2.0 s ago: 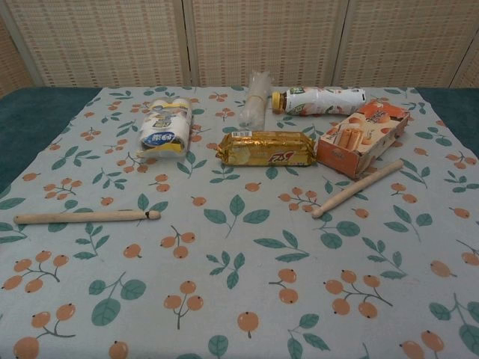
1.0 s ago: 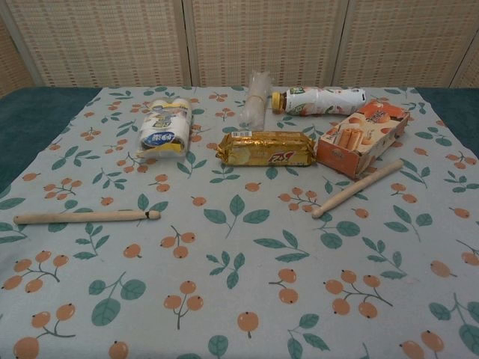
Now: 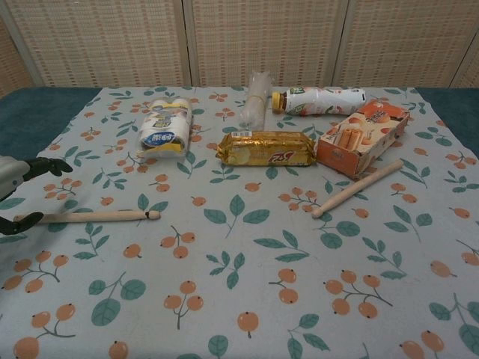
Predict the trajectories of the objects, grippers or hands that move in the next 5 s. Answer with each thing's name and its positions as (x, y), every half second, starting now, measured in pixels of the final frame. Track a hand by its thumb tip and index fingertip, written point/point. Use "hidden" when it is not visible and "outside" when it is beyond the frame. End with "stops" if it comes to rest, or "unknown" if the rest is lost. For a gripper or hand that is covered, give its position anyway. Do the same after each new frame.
wooden drumstick with black band: (88, 217) (88, 217) (88, 217) (88, 217) (88, 218) (84, 220) (75, 195) (55, 160) (37, 135) (34, 136) (32, 134)
left robot hand: (41, 215)/(71, 170) (47, 224)/(75, 181) (55, 225)/(78, 194) (60, 223)/(70, 211) (63, 224)/(69, 213) (59, 225)/(64, 215) (42, 205)/(49, 192) (16, 173)/(23, 159) (0, 152)/(2, 136) stops
right robot hand: outside outside outside outside outside outside outside outside (473, 170)/(455, 155) (425, 171)/(410, 159) (401, 173)/(390, 162)

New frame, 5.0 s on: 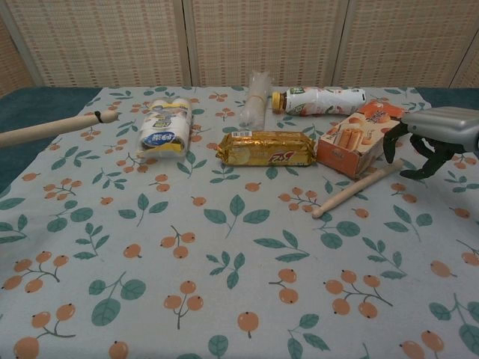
wooden drumstick with black band: (32, 134) (30, 132) (27, 131) (27, 131) (26, 132) (26, 132) (37, 126) (86, 103) (171, 55) (189, 95) (205, 112)
plain wooden drumstick: (358, 188) (359, 187) (359, 187) (366, 186) (376, 188) (371, 172) (371, 131) (383, 31) (361, 28) (320, 58) (310, 85)
left robot hand: (0, 151)/(0, 135) (0, 149)/(0, 134) (0, 148)/(0, 133) (0, 148)/(0, 132) (0, 149)/(0, 134) (0, 150)/(0, 134) (9, 143)/(10, 128) (52, 124)/(59, 109) (118, 105)/(123, 110) (138, 131)/(144, 117) (156, 140)/(162, 127)
right robot hand: (401, 173)/(390, 162) (390, 176)/(381, 165) (387, 181)/(380, 171) (393, 183)/(387, 174) (403, 186)/(396, 177) (400, 171)/(393, 161) (401, 140)/(398, 129) (421, 65)/(422, 52) (387, 59)/(390, 49) (353, 93)/(353, 82) (347, 124)/(343, 111)

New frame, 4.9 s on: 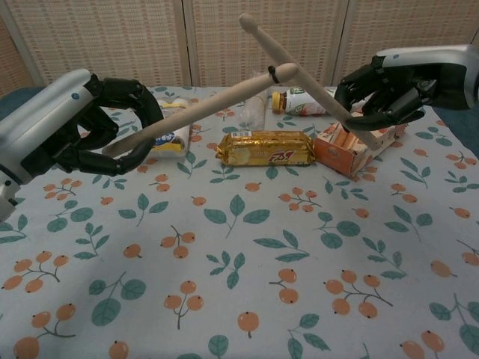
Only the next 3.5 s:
wooden drumstick with black band: (201, 111) (222, 115) (212, 156) (202, 155) (169, 163) (160, 201) (158, 210) (154, 205)
plain wooden drumstick: (310, 84) (310, 89) (306, 128) (303, 121) (340, 108) (361, 126) (364, 144) (363, 144)
left robot hand: (152, 140)/(159, 126) (170, 142)/(177, 130) (171, 170)/(177, 156) (163, 167)/(169, 153) (128, 169)/(136, 156) (106, 189)/(128, 166) (86, 203)/(111, 169) (0, 202)/(10, 154)
right robot hand: (347, 123)/(343, 110) (348, 127)/(342, 114) (348, 135)/(344, 123) (348, 129)/(344, 117) (380, 119)/(379, 108) (417, 132)/(402, 116) (439, 143)/(412, 121) (478, 129)/(445, 99)

